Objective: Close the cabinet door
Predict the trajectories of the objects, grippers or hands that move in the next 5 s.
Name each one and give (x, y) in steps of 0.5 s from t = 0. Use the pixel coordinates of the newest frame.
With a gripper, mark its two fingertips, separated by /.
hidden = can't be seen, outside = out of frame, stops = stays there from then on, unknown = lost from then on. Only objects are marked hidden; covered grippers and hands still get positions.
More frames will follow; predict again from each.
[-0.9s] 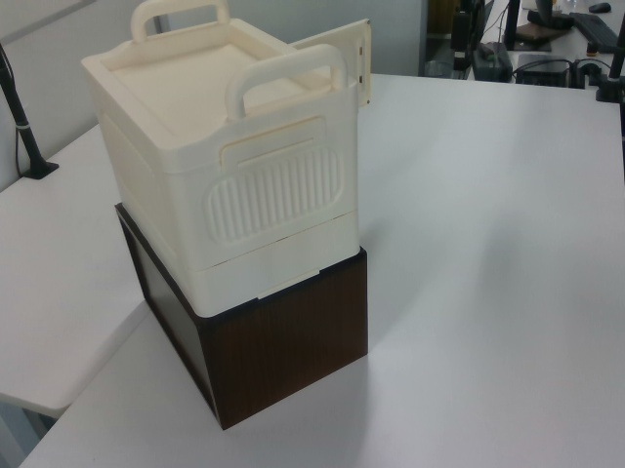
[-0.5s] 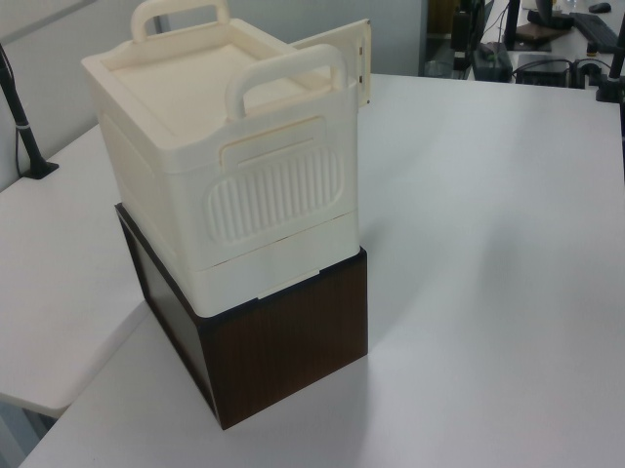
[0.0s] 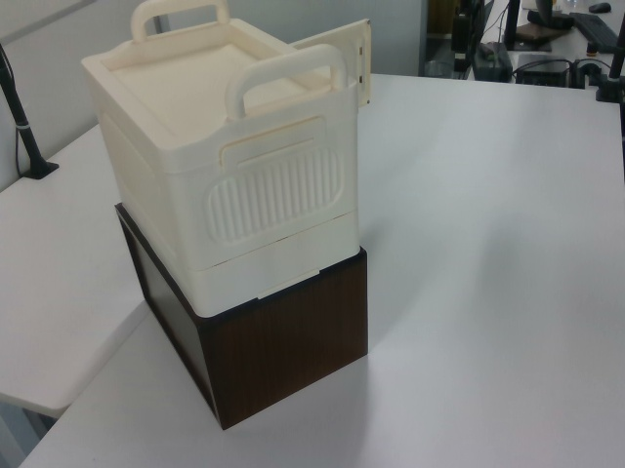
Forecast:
cream plastic cabinet door: (326, 79) (326, 79) (326, 79) (326, 79) (327, 80) (342, 96) (339, 113) (330, 121) hidden hidden hidden
gripper: (471, 53)/(462, 70) (456, 60)/(455, 60) (403, 20)/(403, 21) outside (341, 16)/(341, 16) (378, 40)/(378, 40) (384, 45)/(384, 45) (370, 105)/(370, 105) (325, 122)/(325, 122) (332, 122)/(332, 122) (400, 91)/(400, 91)

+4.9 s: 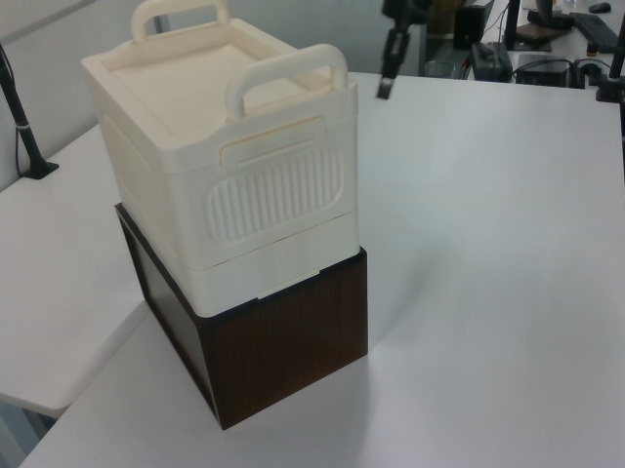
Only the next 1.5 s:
gripper: (387, 96)/(387, 96) (451, 73)/(451, 73) (474, 51)/(469, 59) (479, 41)/(467, 61)

